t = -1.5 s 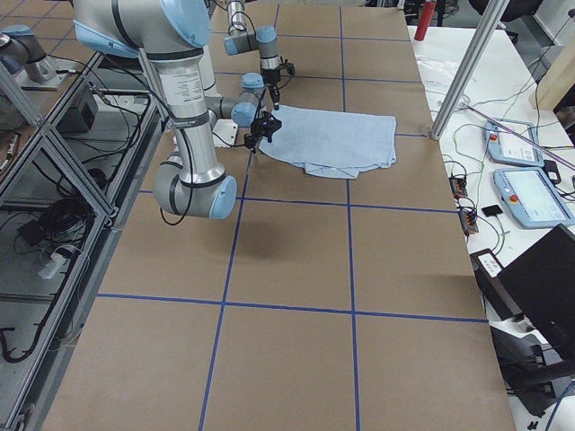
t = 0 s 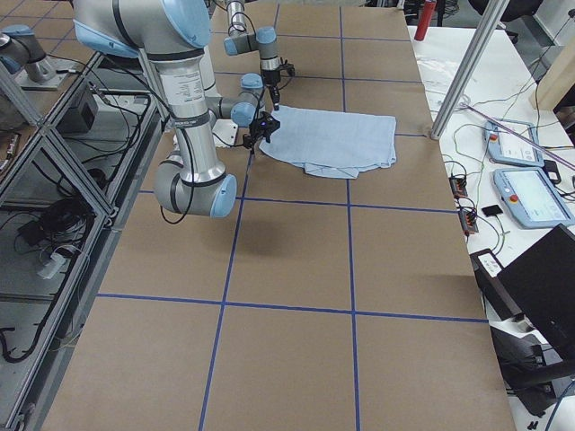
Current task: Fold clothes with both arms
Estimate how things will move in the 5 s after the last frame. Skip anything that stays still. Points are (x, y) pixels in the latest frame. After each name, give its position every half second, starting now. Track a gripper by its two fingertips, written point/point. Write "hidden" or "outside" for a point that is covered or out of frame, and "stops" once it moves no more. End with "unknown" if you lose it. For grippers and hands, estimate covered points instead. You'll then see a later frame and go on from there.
light blue shirt: (329, 140) (329, 140) (329, 140) (329, 140) (330, 140) (328, 139) (323, 136) (313, 134) (305, 132) stops
robot's left gripper: (277, 111)/(277, 111) (277, 111)/(277, 111) (277, 111)/(277, 111) (277, 111)/(277, 111) (277, 111)/(277, 111) (276, 108)/(276, 108) (268, 98)/(268, 98) (257, 85)/(257, 85) (247, 78)/(247, 78) (261, 79)/(261, 79) (285, 76)/(285, 76)
robot's right gripper: (267, 143)/(253, 153) (266, 143)/(254, 152) (266, 143)/(256, 150) (263, 145)/(260, 147) (262, 142)/(262, 143) (263, 135)/(263, 135) (260, 126)/(260, 127) (254, 112)/(254, 112) (249, 104)/(249, 104) (266, 113)/(266, 113) (293, 120)/(293, 120)

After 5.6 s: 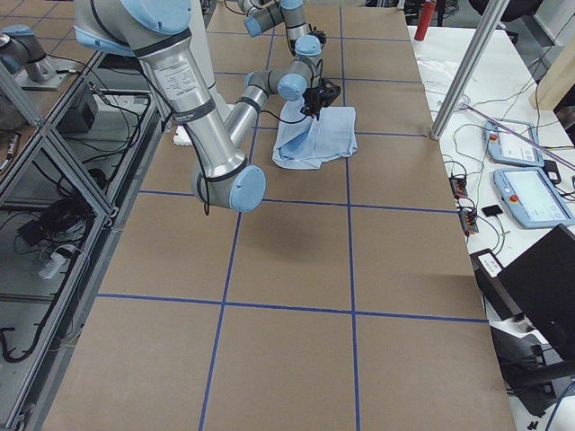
light blue shirt: (313, 134) (317, 133) (320, 133) stops
robot's left gripper: (309, 86)/(309, 86) (329, 82)/(329, 82) (340, 90)/(341, 90) (343, 95)/(343, 95) (345, 100)/(346, 100) (350, 91)/(356, 95) (355, 65)/(360, 70) (361, 20)/(359, 29) outside outside outside
robot's right gripper: (315, 118)/(315, 119) (332, 121)/(331, 121) (342, 123)/(342, 123) (351, 127)/(350, 127) (355, 132)/(355, 133) (362, 123)/(355, 134) (371, 126)/(365, 144) (387, 159)/(390, 178) (388, 214)/(397, 237) (369, 252)/(377, 281) (353, 275)/(359, 305)

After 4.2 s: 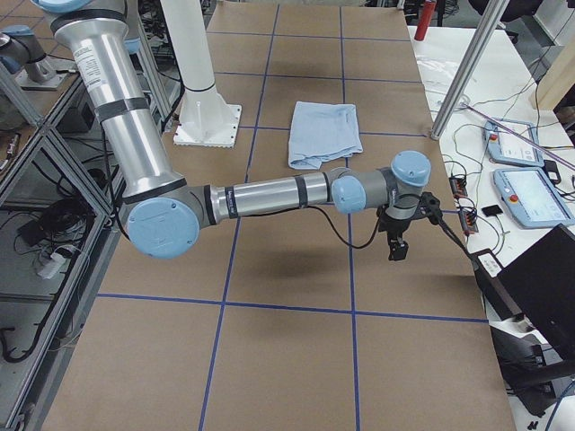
robot's right gripper: (382, 231)/(392, 257) (363, 259)/(371, 289) (351, 278)/(357, 308) (347, 274)/(351, 305) (324, 265)/(323, 296) (313, 272)/(310, 304) stops

